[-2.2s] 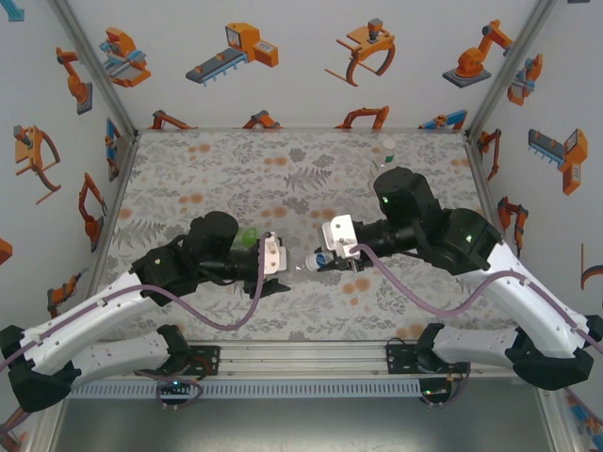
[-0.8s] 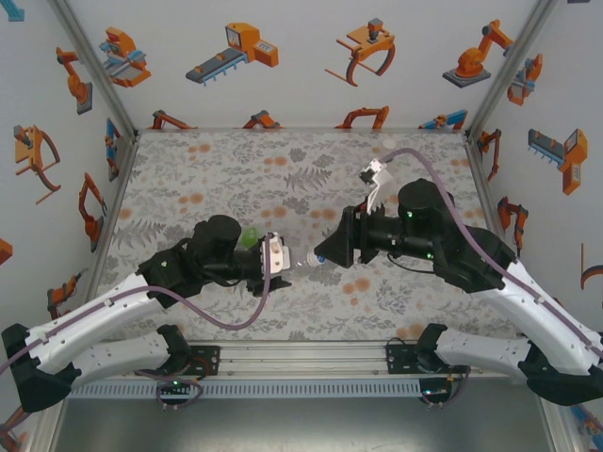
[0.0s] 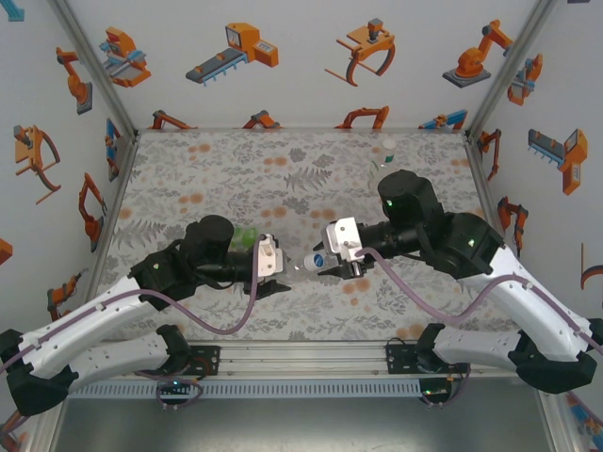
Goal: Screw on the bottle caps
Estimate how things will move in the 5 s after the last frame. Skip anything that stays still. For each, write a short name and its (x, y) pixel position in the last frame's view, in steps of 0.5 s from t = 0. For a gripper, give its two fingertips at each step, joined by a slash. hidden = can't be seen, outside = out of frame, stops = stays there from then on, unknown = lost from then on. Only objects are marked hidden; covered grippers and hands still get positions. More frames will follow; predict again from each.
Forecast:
robot's left gripper: (297, 261)/(297, 285) (296, 262)/(296, 286) (291, 260)/(293, 283) (289, 256)/(292, 278) (293, 253)/(296, 276) (297, 261)/(297, 285) (298, 263)/(298, 287) (298, 263)/(297, 287) (295, 259)/(296, 282) (296, 249)/(299, 273) (296, 250)/(299, 273)
robot's right gripper: (312, 273)/(307, 250) (309, 270)/(305, 255) (303, 248)/(306, 238) (318, 234)/(324, 241) (318, 218)/(330, 222) (316, 260)/(317, 235) (309, 270)/(305, 249) (308, 269)/(305, 252) (310, 245)/(315, 236) (319, 231)/(326, 232) (318, 224)/(330, 228)

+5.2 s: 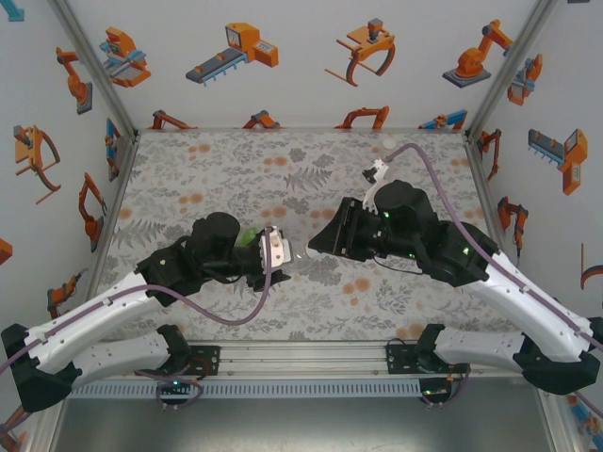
clear plastic bottle: (281, 259) (281, 258) (287, 250) (319, 207) (339, 179) (347, 176) stops
blue and white cap: (314, 250) (313, 249) (319, 237) hidden hidden hidden hidden (349, 157) stops
robot's left gripper: (295, 250)/(299, 273) (295, 249)/(298, 272) (289, 240)/(297, 272) (268, 234)/(285, 260) (248, 234)/(271, 249) (245, 239)/(269, 252) (244, 241)/(267, 253) (237, 219)/(263, 235) (245, 211)/(269, 229) (250, 212)/(272, 227) (254, 232)/(277, 244)
robot's right gripper: (317, 223)/(329, 227) (316, 224)/(325, 228) (320, 213)/(331, 215) (333, 167)/(344, 167) (337, 145)/(347, 144) (343, 145)/(354, 144) (340, 148)/(358, 146) (349, 127)/(374, 125) (354, 161)/(381, 161) (360, 177)/(387, 179) (359, 189)/(385, 192)

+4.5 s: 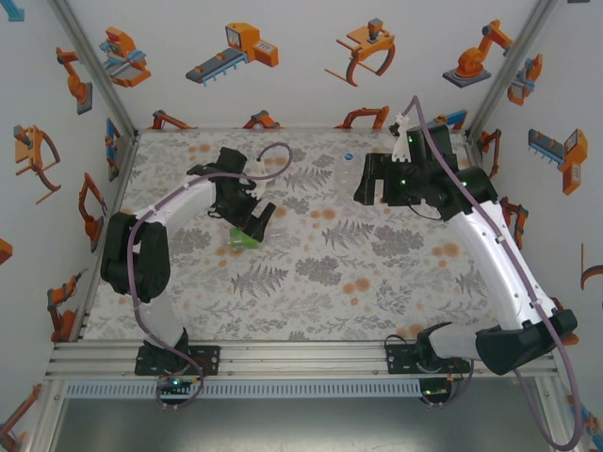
bottle with green label: (254, 237) (255, 241) (256, 245) (257, 249) (256, 249) (260, 238) (262, 232) (260, 237) stops
small white cap: (359, 241) (359, 241) (359, 241) (359, 241) (359, 241) (359, 241) (359, 241) (359, 241) (359, 241) (359, 241) (344, 254)
robot's left gripper: (250, 212)/(272, 227) (254, 232)/(276, 244) (257, 245)/(279, 253) (257, 246)/(276, 252) (258, 246)/(273, 251) (259, 232)/(274, 237) (262, 232)/(273, 241) (262, 233)/(271, 245) stops
robot's right gripper: (360, 177)/(387, 179) (359, 189)/(385, 192) (360, 195)/(385, 198) (362, 198)/(388, 201) (366, 199)/(392, 202) (361, 214)/(387, 217) (355, 213)/(376, 215) (352, 222)/(368, 224) (350, 224)/(364, 226) (353, 226)/(363, 227) (336, 238)/(347, 238)

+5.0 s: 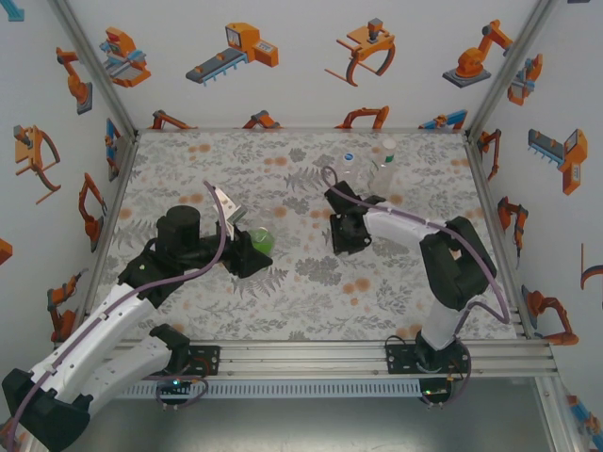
small white cap: (344, 254) (324, 276) (325, 275) (325, 275) (323, 275) (321, 276) (322, 274) (326, 270) (330, 266) (328, 272) (327, 276)
robot's right gripper: (336, 239)/(346, 238) (314, 260)/(326, 258) (314, 259)/(328, 256) (313, 257)/(326, 254) (313, 257)/(325, 255) (312, 260)/(324, 258) (311, 259)/(316, 258) (321, 257)/(329, 260) (324, 249)/(338, 254) (316, 257)/(330, 256) (318, 261)/(330, 259)

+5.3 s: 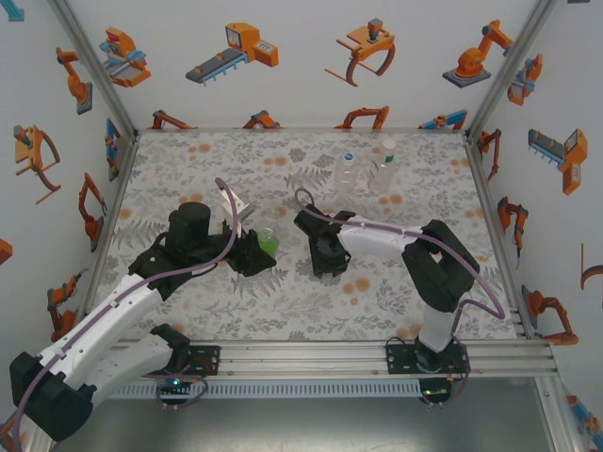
bottle with green label: (267, 238) (267, 238) (267, 238) (269, 247) (272, 261) (281, 270) (285, 274) (286, 275) (286, 276) (286, 277) (284, 280)
small white cap: (327, 277) (327, 277) (326, 276) (323, 267) (319, 252) (313, 252) (312, 257) (312, 260) (311, 261) (308, 264) (306, 268)
robot's left gripper: (267, 237)/(276, 246) (267, 237)/(276, 246) (267, 237)/(277, 247) (267, 240)/(276, 251) (275, 252)/(280, 269) (287, 264)/(287, 283) (291, 268)/(290, 288) (292, 269)/(291, 289) (292, 268)/(291, 288) (293, 271)/(291, 291) (292, 274)/(290, 294)
robot's right gripper: (318, 262)/(330, 260) (318, 262)/(331, 260) (317, 260)/(329, 259) (317, 251)/(328, 249) (310, 236)/(318, 228) (304, 242)/(306, 229) (302, 257)/(302, 243) (301, 261)/(300, 247) (300, 261)/(300, 246) (299, 265)/(298, 251) (298, 269)/(296, 254)

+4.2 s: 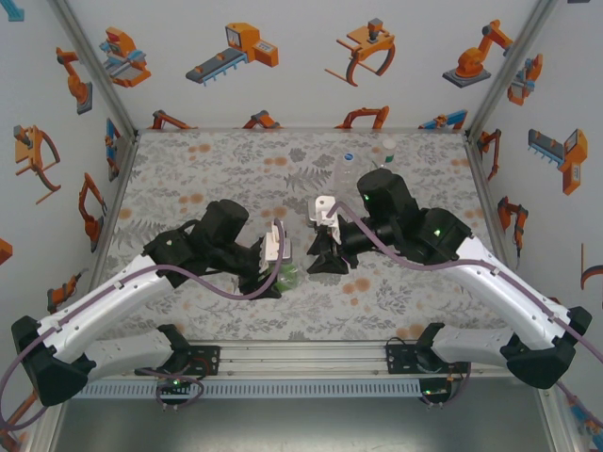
robot's right gripper: (300, 262)/(299, 247) (299, 267)/(297, 252) (295, 263)/(297, 251) (299, 249)/(308, 251) (304, 244)/(315, 254) (305, 226)/(320, 224) (311, 271)/(308, 243) (309, 278)/(302, 254) (304, 273)/(300, 258) (299, 255)/(304, 245) (305, 247)/(313, 253)

